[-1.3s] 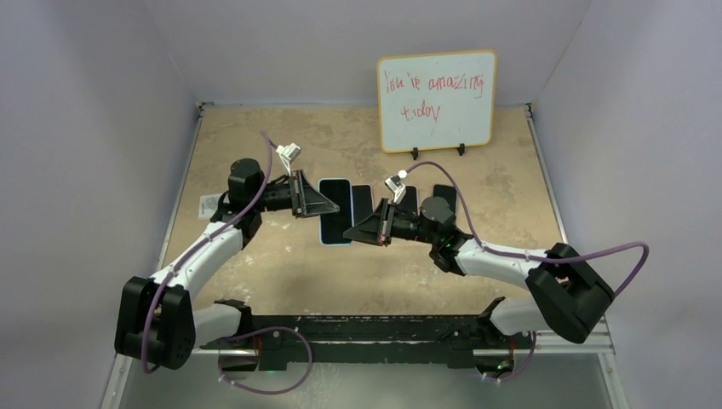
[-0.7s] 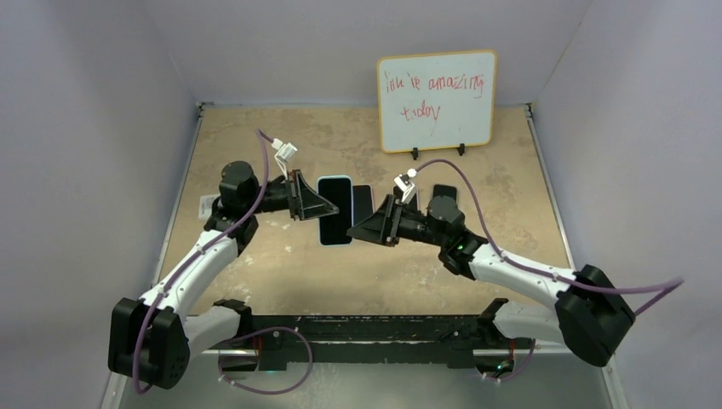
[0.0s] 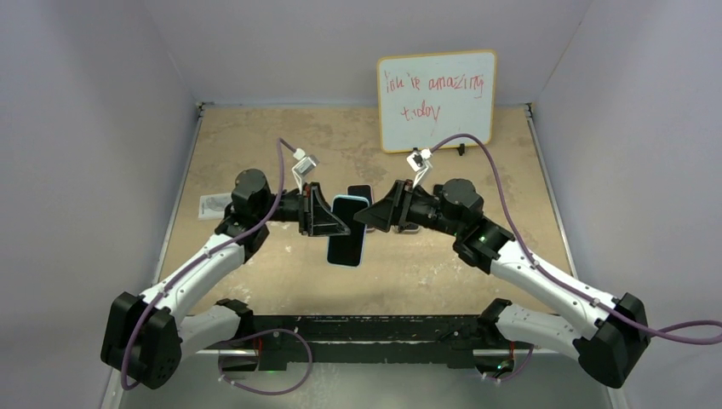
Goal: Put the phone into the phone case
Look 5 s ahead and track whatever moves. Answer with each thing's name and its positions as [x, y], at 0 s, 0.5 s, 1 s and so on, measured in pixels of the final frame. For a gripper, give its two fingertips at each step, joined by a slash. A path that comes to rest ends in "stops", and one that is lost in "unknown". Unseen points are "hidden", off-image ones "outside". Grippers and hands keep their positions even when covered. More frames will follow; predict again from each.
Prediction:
phone in light blue case: [347, 230] [345, 236] [348, 236] [348, 223] [347, 212] [339, 212] [320, 215] stops
robot's left gripper: [351, 227]/[350, 229] [349, 233]/[349, 235] [351, 233]/[352, 234] [350, 223]/[352, 224] [350, 206]/[352, 206] [345, 211]/[348, 211] [321, 214]/[324, 213] [323, 211]/[327, 210] [300, 212]/[322, 206] [308, 197]/[332, 200] [306, 187]/[330, 196]
robot's right gripper: [356, 214]/[365, 212] [361, 211]/[361, 211] [364, 212]/[364, 212] [361, 217]/[373, 216] [359, 236]/[364, 235] [359, 240]/[364, 241] [366, 237]/[386, 237] [370, 240]/[392, 239] [378, 237]/[404, 237] [388, 227]/[416, 232] [399, 204]/[426, 211]

